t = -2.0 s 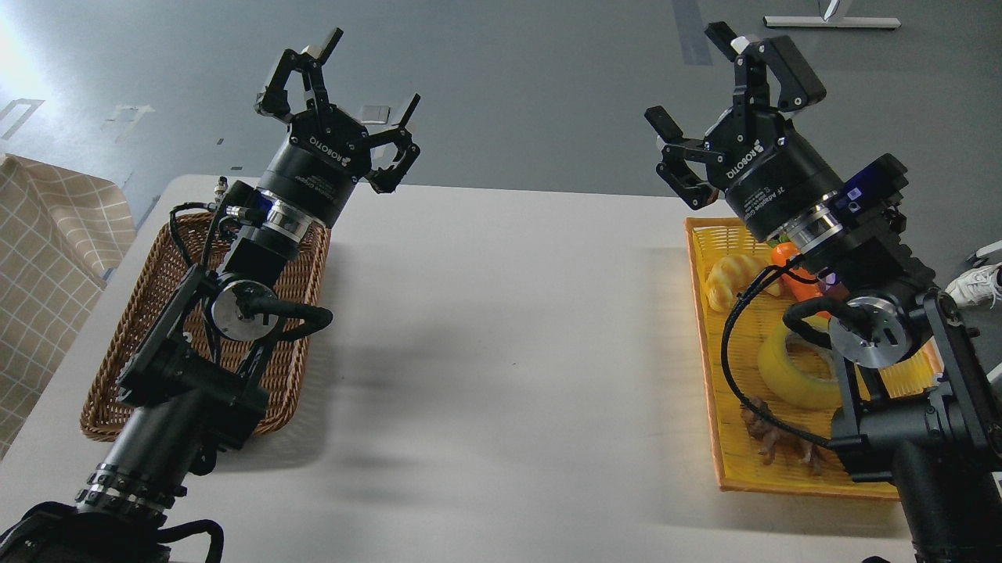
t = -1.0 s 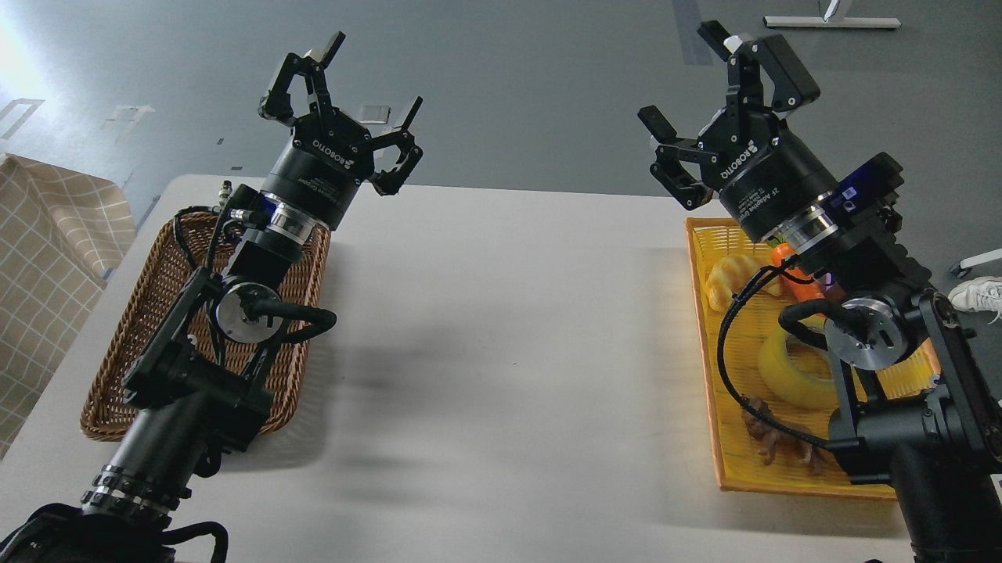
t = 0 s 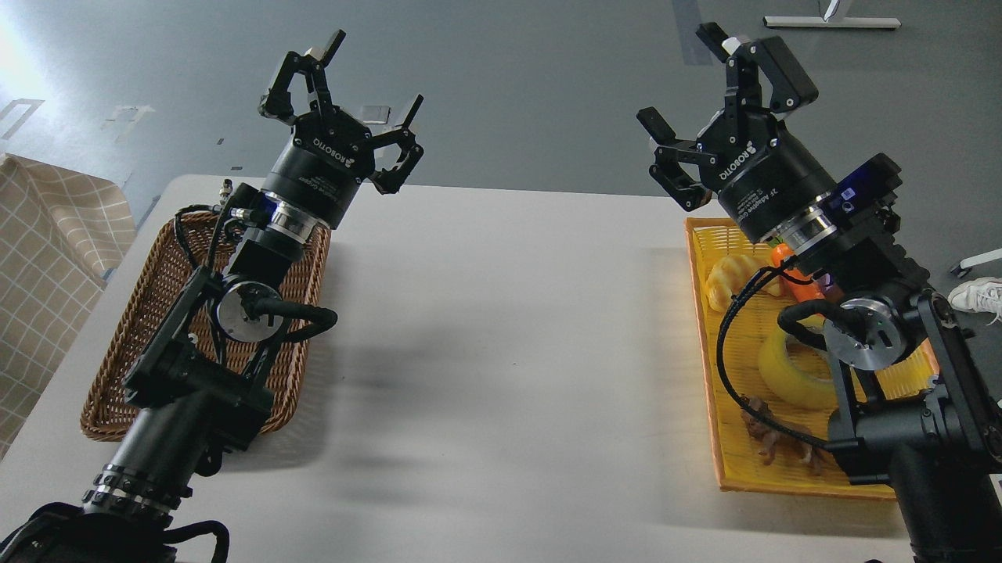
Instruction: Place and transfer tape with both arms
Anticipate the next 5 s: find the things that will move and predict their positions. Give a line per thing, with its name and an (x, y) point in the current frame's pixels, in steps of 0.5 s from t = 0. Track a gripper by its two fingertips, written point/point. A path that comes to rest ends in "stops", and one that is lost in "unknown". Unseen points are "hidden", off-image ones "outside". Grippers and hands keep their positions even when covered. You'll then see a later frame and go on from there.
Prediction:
robot's right gripper: (705, 26)/(647, 104) (698, 39)/(642, 116) (700, 40)/(644, 117) (702, 34)/(645, 112) (717, 25)/(661, 104) (735, 27)/(682, 106) (792, 55)/(775, 123) (857, 30)/(835, 96) outside/(970, 65) outside/(975, 74) (918, 131)/(964, 159)

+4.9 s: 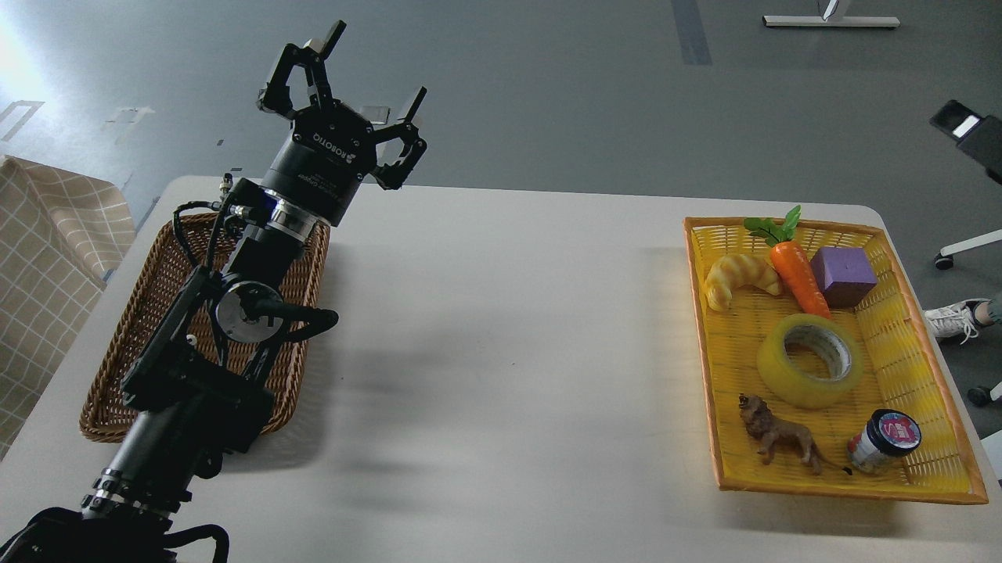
robot's right gripper: (938, 113)/(979, 144) (856, 236)/(914, 253) (863, 282)/(925, 300) (859, 309)/(924, 326) (850, 313)/(917, 326) (822, 337)/(887, 345) (808, 348)/(869, 357) (805, 358)/(854, 365) (810, 355)/(850, 360) (817, 357)/(845, 360) (835, 358)/(843, 359)

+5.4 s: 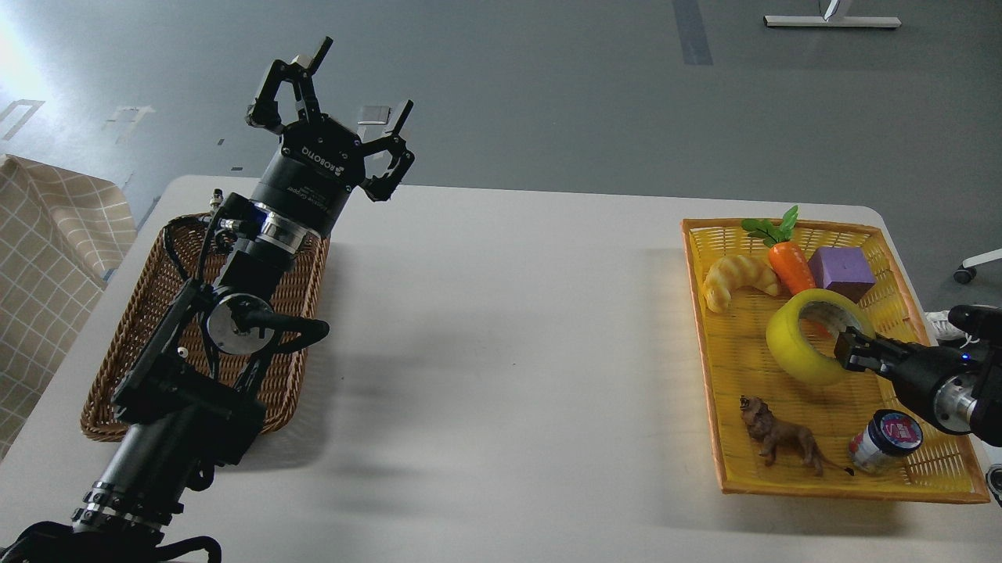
yellow tape roll: (819, 336) (801, 219) (666, 185) (548, 240) (505, 295) (507, 302) (512, 307) (516, 315) (519, 325) stops
robot's left gripper: (326, 43)/(401, 99) (331, 46)/(405, 102) (329, 49)/(403, 105) (322, 47)/(397, 103) (316, 46)/(392, 101) (310, 46)/(386, 100) (299, 50)/(376, 104) (296, 49)/(373, 103) (289, 47)/(367, 101) (279, 44)/(357, 98) (274, 43)/(353, 96)
robot's right gripper: (849, 333)/(852, 334) (872, 194)/(874, 194) (695, 169)/(697, 169) (558, 234)/(560, 234) (527, 284)/(529, 284) (531, 290)/(534, 289) (531, 297)/(542, 294) (534, 301)/(545, 298) (529, 309)/(550, 304) (521, 313)/(563, 302) (522, 226)/(580, 221)

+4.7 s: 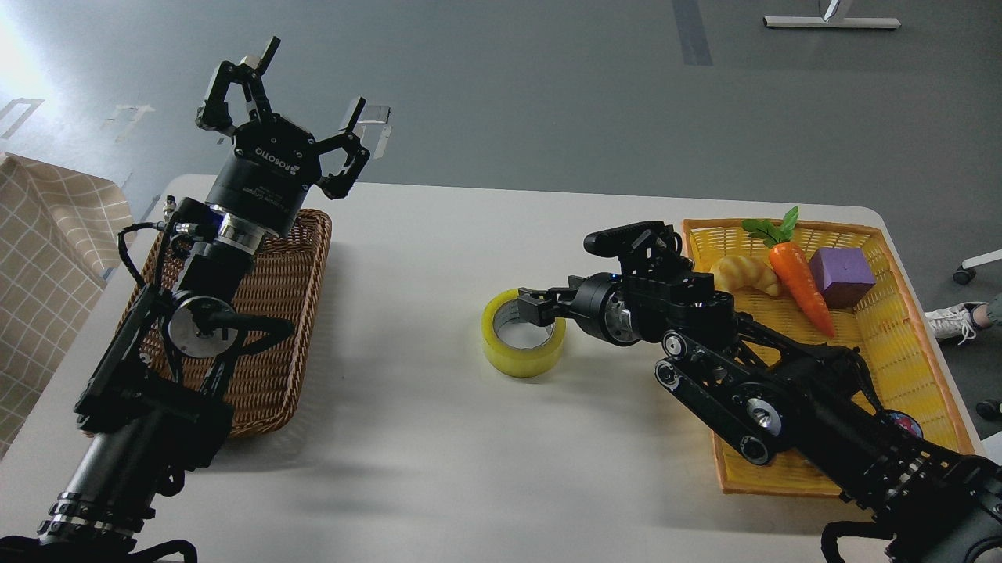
robot's left gripper: (274, 43)/(353, 96) (275, 43)/(354, 97) (292, 65)/(357, 125) (294, 47)/(353, 108) (265, 28)/(334, 86) (309, 59)/(365, 118) (452, 114)/(428, 143) (498, 198)/(441, 205) (530, 231)/(471, 221) (503, 294)/(448, 270) (551, 287)/(496, 263)
robot's right gripper: (517, 301)/(570, 289) (545, 144)/(604, 152) (706, 47)/(714, 105) (807, 4)/(752, 82) outside/(743, 66) (803, 0)/(738, 79) outside/(741, 76) outside/(738, 74) (775, 0)/(715, 81) (775, 3)/(714, 83) (774, 9)/(714, 88)

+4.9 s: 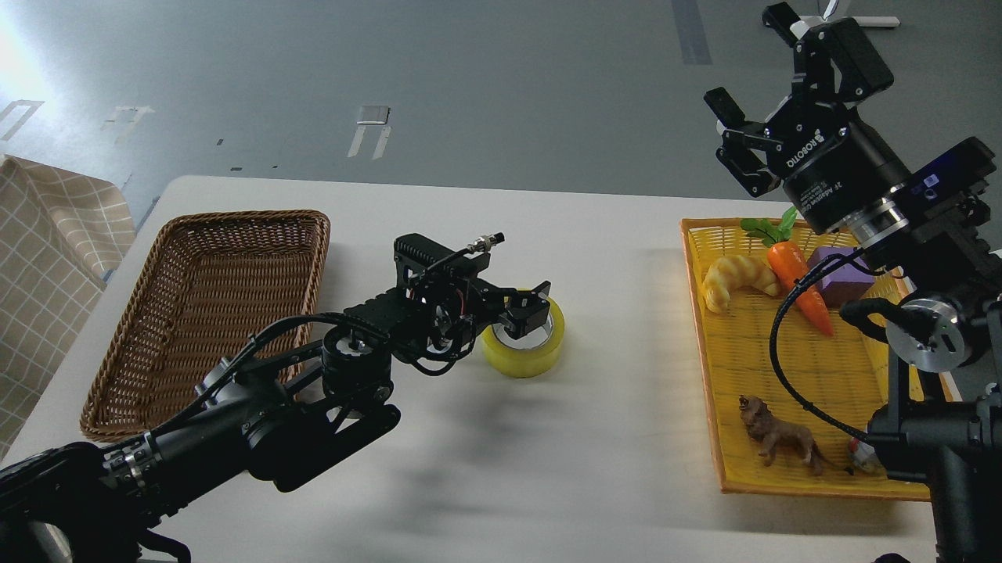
yellow tape roll: (523, 332) (523, 332) (523, 332) (522, 332) (521, 332) (520, 332) (520, 333) (522, 334) (529, 314) (512, 256) (429, 217)
robot's left gripper: (547, 288)/(492, 262) (547, 285)/(491, 264) (530, 297)/(475, 280) (525, 308)/(472, 294) (508, 315)/(464, 303) (512, 315)/(477, 306) (506, 314)/(496, 311) (504, 323)/(498, 321) (519, 295)/(514, 293) (500, 245)/(495, 243) (419, 188)/(414, 186)
robot's right gripper: (774, 7)/(715, 86) (775, 23)/(716, 100) (774, 24)/(716, 101) (771, 36)/(715, 111) (770, 47)/(714, 121) (767, 63)/(714, 135) (766, 75)/(714, 145) (765, 87)/(714, 155) stops

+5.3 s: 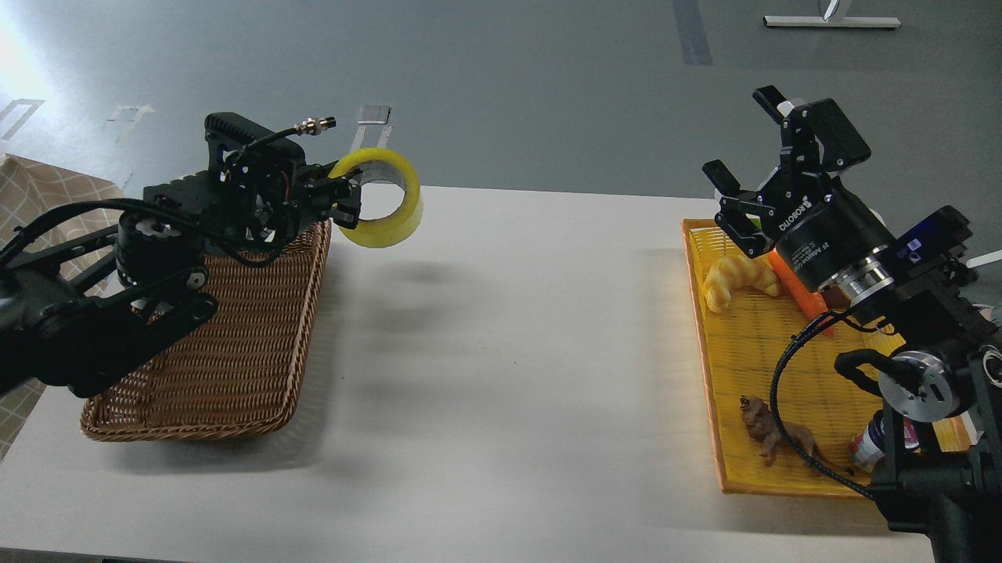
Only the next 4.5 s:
yellow tape roll: (376, 197) (297, 215) (237, 252) (216, 285) (217, 301) (214, 308) (211, 311) stops
robot's left gripper: (356, 175)/(350, 172) (255, 199)/(249, 196) (208, 226)/(202, 223) (180, 267)/(173, 265) (196, 286)/(188, 284) (196, 294)/(149, 286) (205, 290)/(144, 281) (254, 201)/(216, 222) (314, 28)/(337, 89) (411, 25)/(457, 89)
robot's right gripper: (763, 89)/(712, 158) (762, 96)/(712, 164) (761, 100)/(712, 167) (760, 110)/(712, 176) (761, 120)/(713, 185) (763, 121)/(715, 186) (762, 123)/(715, 188) (764, 121)/(716, 186) (767, 110)/(717, 176) (787, 26)/(725, 102)

